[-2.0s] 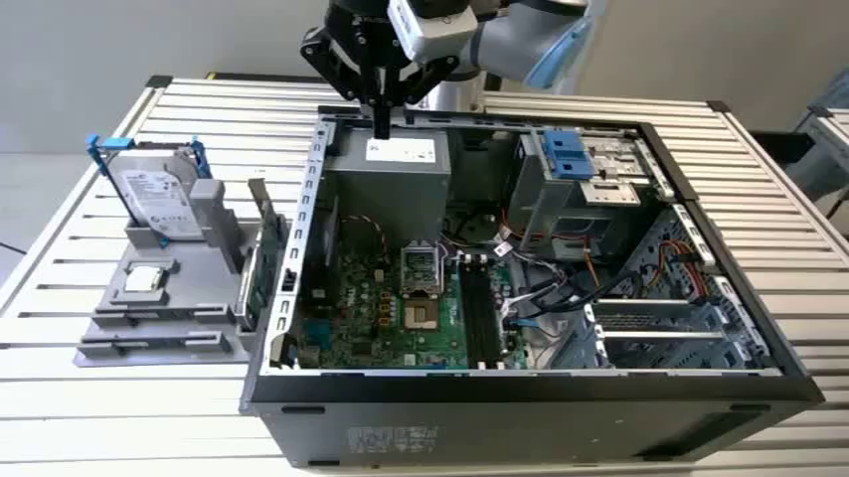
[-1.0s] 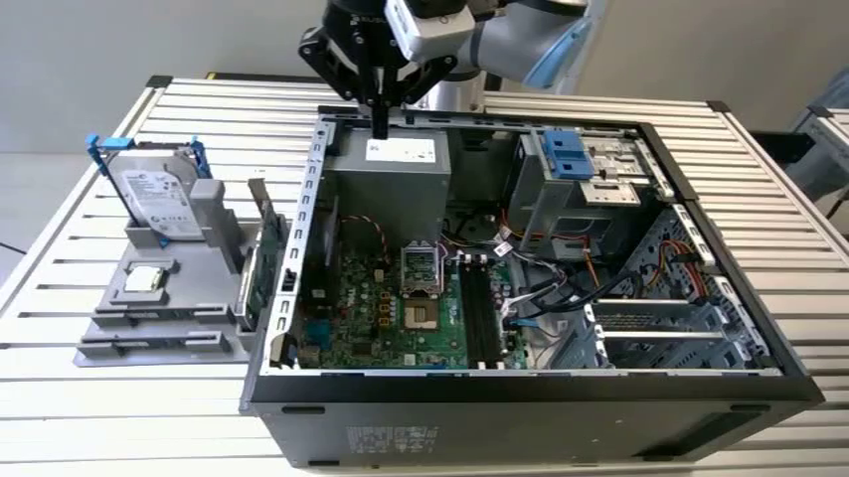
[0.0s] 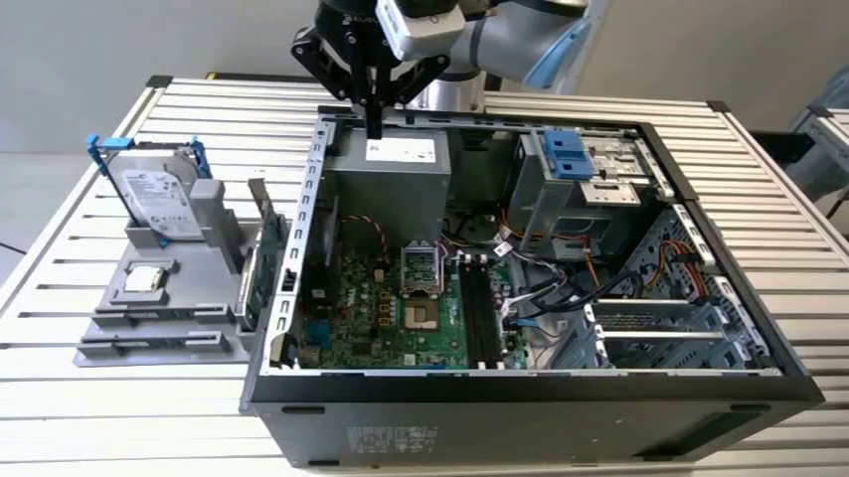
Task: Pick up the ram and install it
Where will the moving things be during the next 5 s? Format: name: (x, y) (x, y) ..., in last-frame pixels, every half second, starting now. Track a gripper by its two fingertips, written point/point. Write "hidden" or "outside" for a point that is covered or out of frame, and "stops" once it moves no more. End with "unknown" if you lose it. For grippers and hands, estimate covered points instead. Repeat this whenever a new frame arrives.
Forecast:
gripper: (376, 133)/(376, 133) (375, 133)/(375, 133) (373, 133)/(373, 133) (371, 133)/(371, 133) (368, 133)/(368, 133) (366, 133)/(366, 133) (365, 133)/(365, 133) (365, 133)/(365, 133) (363, 133)/(363, 133) (356, 132)/(356, 132) (349, 132)/(349, 132)

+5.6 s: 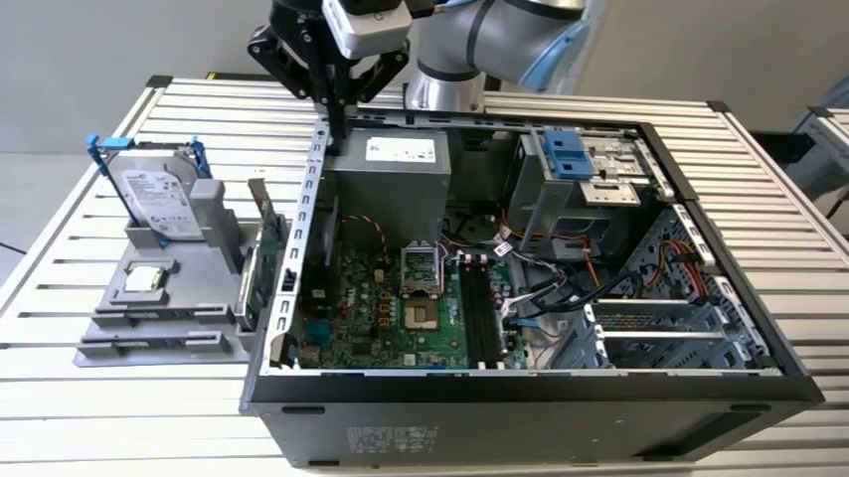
gripper: (341, 132)/(341, 132) (336, 132)/(336, 132) (332, 132)/(332, 132) (328, 132)/(328, 132) (323, 131)/(323, 131) (319, 131)/(319, 131) (316, 131)/(316, 131) (310, 131)/(310, 131) (305, 131)/(305, 131) (300, 131)/(300, 131) (296, 131)/(296, 131)

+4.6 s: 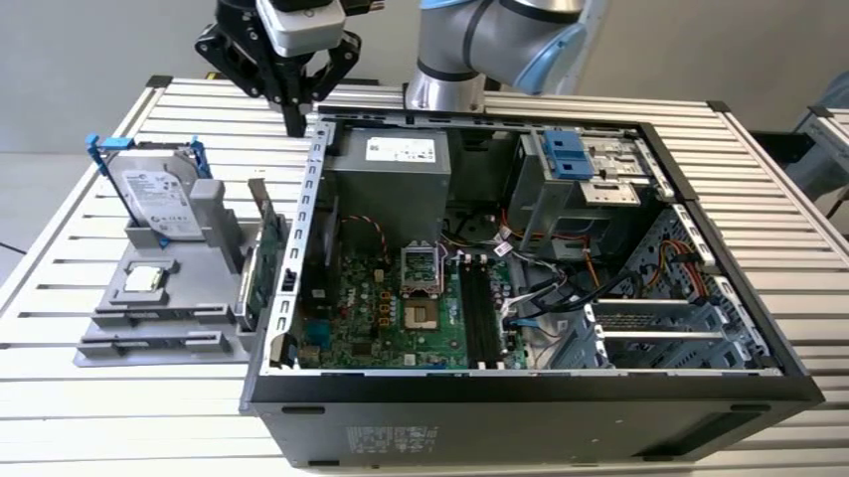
gripper: (299, 131)/(299, 131) (295, 131)/(295, 131) (291, 130)/(291, 130) (287, 130)/(287, 130) (283, 130)/(283, 130) (279, 130)/(279, 130) (276, 130)/(276, 130) (273, 130)/(273, 130) (269, 130)/(269, 130) stops

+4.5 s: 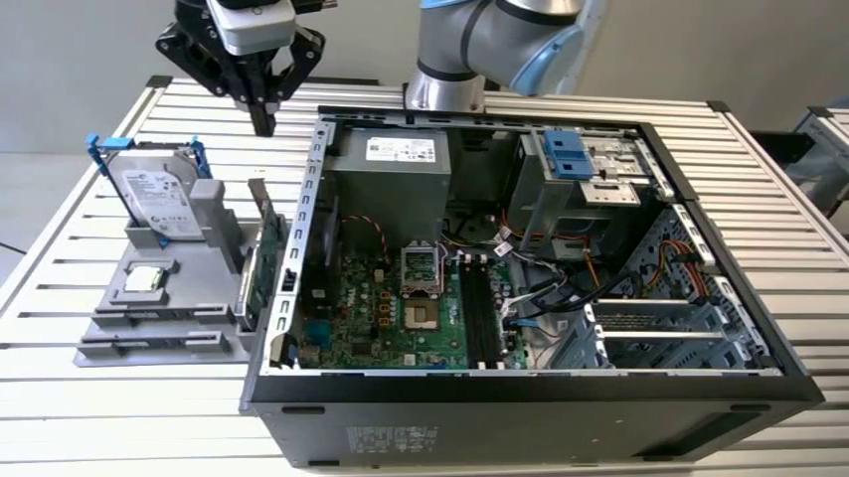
gripper: (267, 130)/(267, 130) (265, 130)/(265, 130) (262, 130)/(262, 130) (259, 129)/(259, 129) (255, 129)/(255, 129) (251, 129)/(251, 129) (248, 129)/(248, 129) (245, 129)/(245, 129) (241, 129)/(241, 129) (236, 129)/(236, 129) (232, 129)/(232, 129)

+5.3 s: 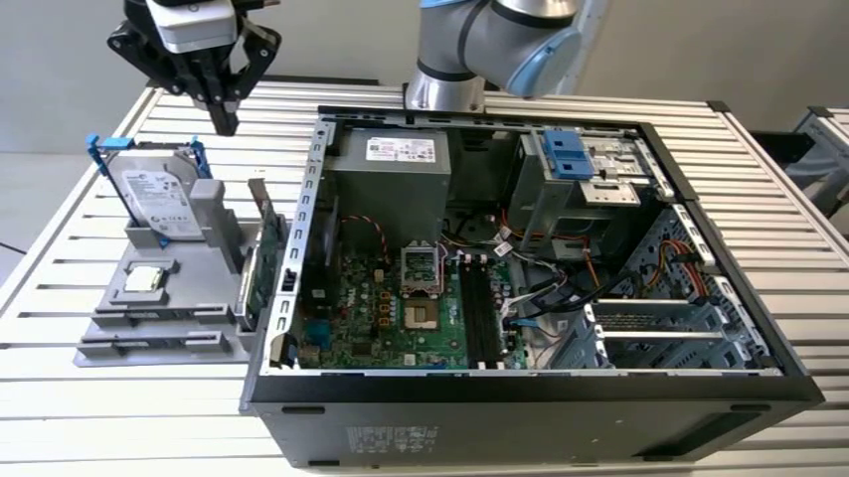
gripper: (230, 128)/(230, 128) (226, 128)/(226, 128) (221, 128)/(221, 128) (215, 128)/(215, 128) (210, 128)/(210, 128) (207, 128)/(207, 128) (201, 128)/(201, 128) (195, 127)/(195, 127) (189, 127)/(189, 127) (182, 127)/(182, 127) (176, 127)/(176, 127)

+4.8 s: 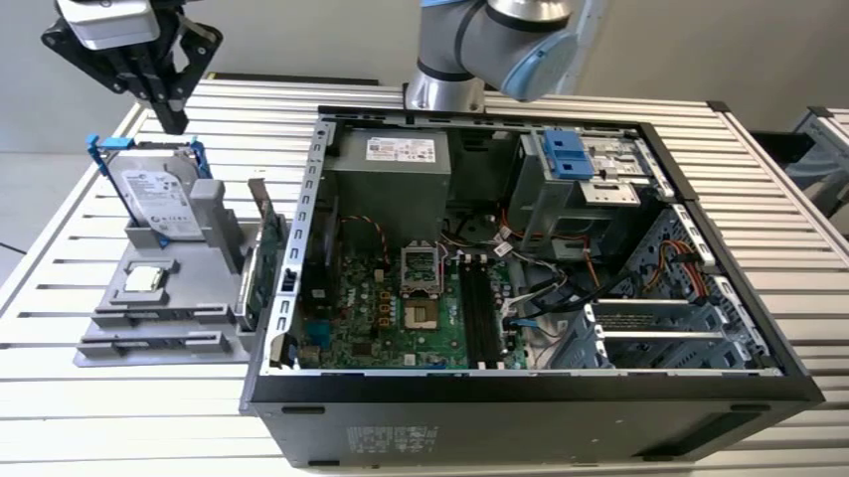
gripper: (178, 127)/(178, 127) (172, 127)/(172, 127) (164, 127)/(164, 127) (156, 126)/(156, 126) (150, 126)/(150, 126) (145, 126)/(145, 126) (141, 126)/(141, 126) (139, 126)/(139, 126) stops

